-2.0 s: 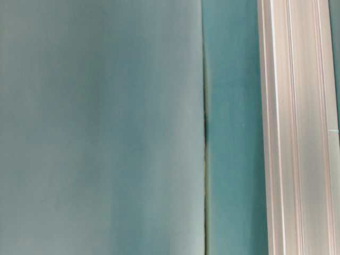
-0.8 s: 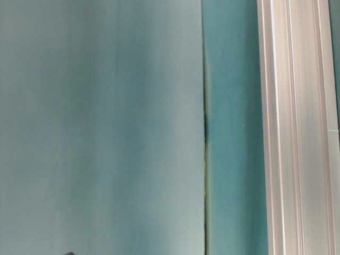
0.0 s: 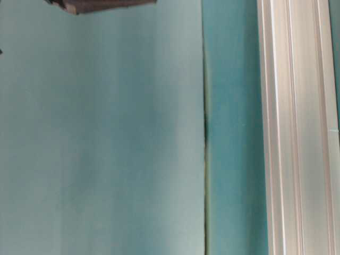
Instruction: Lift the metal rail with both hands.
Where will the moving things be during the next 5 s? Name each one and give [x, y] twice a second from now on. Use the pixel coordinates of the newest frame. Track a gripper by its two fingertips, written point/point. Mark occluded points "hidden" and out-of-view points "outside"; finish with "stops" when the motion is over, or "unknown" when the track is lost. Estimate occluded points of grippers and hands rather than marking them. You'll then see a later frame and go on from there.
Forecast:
silver aluminium rail: [301, 129] [301, 129] [301, 129] [301, 129] [301, 129] [301, 129] [301, 129] [284, 130] [199, 133] [107, 139] [30, 143]
right gripper: [156, 1]/[156, 0] [173, 16]/[174, 10] [220, 5]/[220, 1] [248, 6]/[248, 2] [276, 6]/[276, 2] [300, 3]/[300, 0] outside outside [178, 3]/[178, 0] outside outside

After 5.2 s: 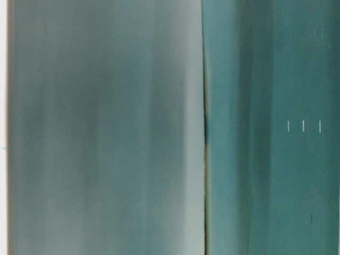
silver aluminium rail: [3, 143] hidden hidden [4, 125] [74, 125] [148, 125] [217, 126] [251, 126] [285, 127] [297, 129] [302, 129]
left gripper: outside outside outside outside outside outside [234, 246]/[229, 240] [271, 249]/[263, 243] [308, 253]/[298, 247] [319, 254]/[308, 248] [325, 254]/[313, 248]

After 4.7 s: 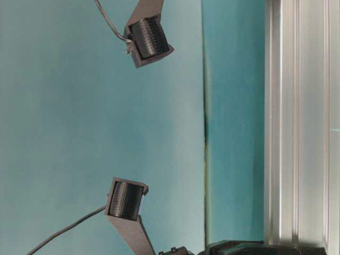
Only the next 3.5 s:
right gripper: outside outside outside outside [258, 6]/[260, 0] [194, 20]/[199, 6] [87, 10]/[91, 4] outside
left gripper: [325, 253]/[313, 248] [326, 254]/[313, 248] [324, 247]/[311, 245] [313, 244]/[300, 243] [285, 246]/[273, 242] [208, 253]/[201, 243] [103, 253]/[98, 247] outside

